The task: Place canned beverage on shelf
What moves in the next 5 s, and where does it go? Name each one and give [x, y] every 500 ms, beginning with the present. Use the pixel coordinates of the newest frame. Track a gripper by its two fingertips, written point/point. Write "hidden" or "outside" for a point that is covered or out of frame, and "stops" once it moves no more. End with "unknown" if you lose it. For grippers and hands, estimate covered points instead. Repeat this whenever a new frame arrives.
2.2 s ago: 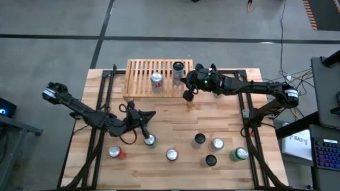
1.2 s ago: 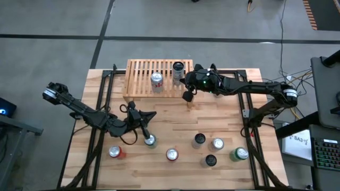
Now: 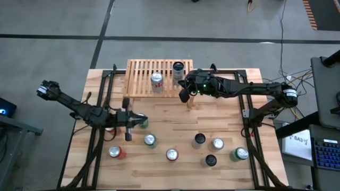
robot's right gripper: [178, 82]/[178, 82] [183, 78]/[183, 78] [180, 77]/[180, 77] [187, 73]/[187, 73] [181, 73]/[181, 73] [179, 80]/[179, 80] [172, 81]/[173, 81] [174, 76]/[174, 76] [174, 74]/[174, 74] [174, 74]/[174, 74] [169, 86]/[169, 86]

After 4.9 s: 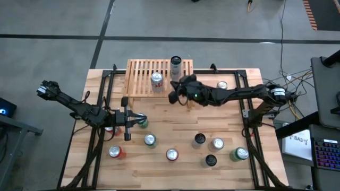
robot's left gripper: [147, 118]/[147, 118] [147, 118]/[147, 118] [149, 129]/[149, 129] [157, 135]/[157, 135] [150, 138]/[150, 138] [146, 143]/[146, 143] [143, 153]/[143, 153] [143, 153]/[143, 153] [143, 153]/[143, 153] [144, 152]/[144, 152] [152, 157]/[152, 157]
robot's right gripper: [170, 82]/[170, 82] [167, 104]/[168, 104] [184, 114]/[184, 114] [181, 115]/[181, 115] [183, 124]/[183, 124] [184, 124]/[184, 124] [191, 118]/[191, 118] [196, 131]/[196, 131] [216, 134]/[216, 134] [223, 148]/[223, 148] [215, 151]/[215, 151]

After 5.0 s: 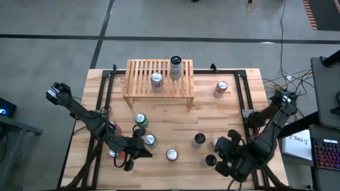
robot's left gripper: [152, 157]/[152, 157] [160, 163]/[160, 163] [156, 160]/[156, 160] [152, 147]/[152, 150] [149, 136]/[149, 148] [149, 134]/[150, 148] stops
robot's right gripper: [215, 151]/[215, 151] [200, 157]/[200, 157] [191, 166]/[191, 166] [187, 169]/[187, 169] [181, 166]/[181, 166] [180, 165]/[180, 165] [182, 159]/[182, 159] [184, 148]/[184, 148] [184, 145]/[184, 145] stops

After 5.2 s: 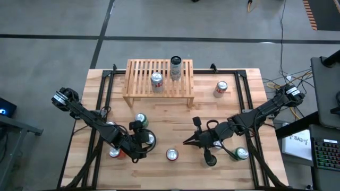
green soda can: [150, 140] [149, 138] [148, 136] [146, 129] [139, 101] [134, 79] [136, 81] [138, 82] stops
robot's left gripper: [150, 132]/[152, 145] [151, 133]/[154, 145] [152, 135]/[154, 146] [144, 117]/[148, 128] [125, 79]/[133, 88] [130, 70]/[138, 78] [136, 72]/[143, 80] [136, 75]/[143, 82] [136, 74]/[144, 83] [134, 69]/[143, 80] [133, 74]/[138, 81]

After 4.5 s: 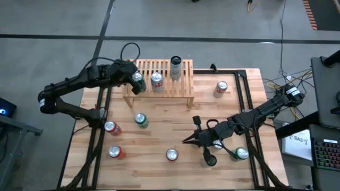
green soda can: [139, 83] [139, 83] [139, 83] [139, 81] [139, 80] [139, 79] [141, 77] [142, 76] [142, 76] stops
robot's left gripper: [134, 69]/[143, 80] [133, 74]/[138, 81] [140, 98]/[140, 98] [138, 89]/[138, 89] [139, 83]/[139, 83] [135, 85]/[135, 85] [137, 79]/[137, 79] [143, 88]/[143, 88] [140, 80]/[140, 80] [143, 83]/[143, 83] [142, 77]/[142, 77]
robot's right gripper: [182, 142]/[182, 142] [182, 142]/[182, 142] [181, 140]/[181, 140] [179, 132]/[179, 132] stops

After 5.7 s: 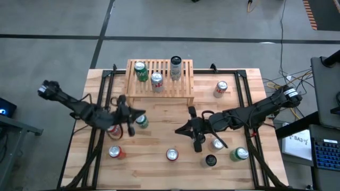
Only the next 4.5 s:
robot's left gripper: [146, 111]/[146, 111] [143, 122]/[143, 122] [148, 137]/[148, 137] [155, 137]/[155, 137] [147, 120]/[147, 120] [141, 115]/[141, 115] [133, 112]/[133, 112] [124, 107]/[124, 107] [125, 105]/[125, 105] [127, 107]/[127, 107]
robot's right gripper: [174, 132]/[174, 132] [172, 130]/[172, 130] [176, 130]/[176, 130] [176, 130]/[176, 130] [181, 128]/[181, 128] [183, 125]/[183, 125] [200, 119]/[200, 119] [206, 113]/[206, 113] [203, 101]/[203, 101] [200, 100]/[200, 100]

